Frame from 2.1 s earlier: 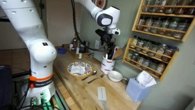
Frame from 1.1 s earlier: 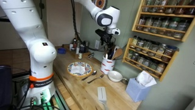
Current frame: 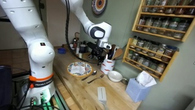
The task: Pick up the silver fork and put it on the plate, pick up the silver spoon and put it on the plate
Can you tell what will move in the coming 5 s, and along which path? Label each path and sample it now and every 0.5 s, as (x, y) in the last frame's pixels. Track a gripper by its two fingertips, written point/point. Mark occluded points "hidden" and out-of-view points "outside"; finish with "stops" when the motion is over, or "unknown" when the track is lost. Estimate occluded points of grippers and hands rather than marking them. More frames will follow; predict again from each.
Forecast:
silver fork: (96, 79) (96, 79) (96, 79) (96, 79) (96, 79) (96, 79) (96, 79) (96, 78) (97, 78) (91, 69) (84, 62)
gripper: (98, 65)/(92, 60) (99, 66)/(93, 61) (97, 74)/(91, 68) (99, 78)/(93, 73) (101, 80)/(95, 75) (102, 80)/(96, 76) (100, 80)/(97, 78) (99, 79)/(98, 78) (99, 77)/(98, 77) (93, 67)/(92, 67) (86, 62)/(85, 62)

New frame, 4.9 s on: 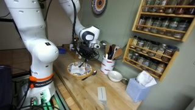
silver fork: (84, 62) (83, 63) (82, 65) (82, 66) (81, 68) stops
gripper: (86, 62)/(86, 62) (84, 63)/(84, 63) (83, 65)/(83, 64) (83, 67)/(83, 66) (83, 67)/(82, 67) (83, 68)/(82, 68) (85, 69)/(82, 67) (88, 68)/(82, 64) (88, 68)/(83, 63) (91, 72)/(85, 67) (92, 77)/(87, 72)

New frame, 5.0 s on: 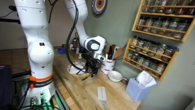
gripper: (92, 77)/(87, 72) (94, 81)/(88, 76) (95, 81)/(89, 76) (95, 82)/(89, 77) (95, 83)/(89, 77) (97, 81)/(91, 76) (97, 78)/(91, 73) (95, 79)/(90, 74) (93, 80)/(89, 76) (92, 79)/(90, 77) (91, 77)/(91, 77)

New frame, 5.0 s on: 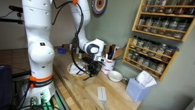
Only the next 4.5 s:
silver spoon: (90, 76) (92, 70) (86, 64) (81, 63) (79, 66) (79, 67) stops
gripper: (91, 77)/(91, 77) (94, 70)/(94, 70) (87, 62)/(87, 62) (81, 63)/(81, 63) (78, 67)/(78, 67) (78, 69)/(78, 69) (79, 69)/(79, 68) (82, 69)/(79, 67) (88, 65)/(82, 62) (91, 64)/(85, 60)

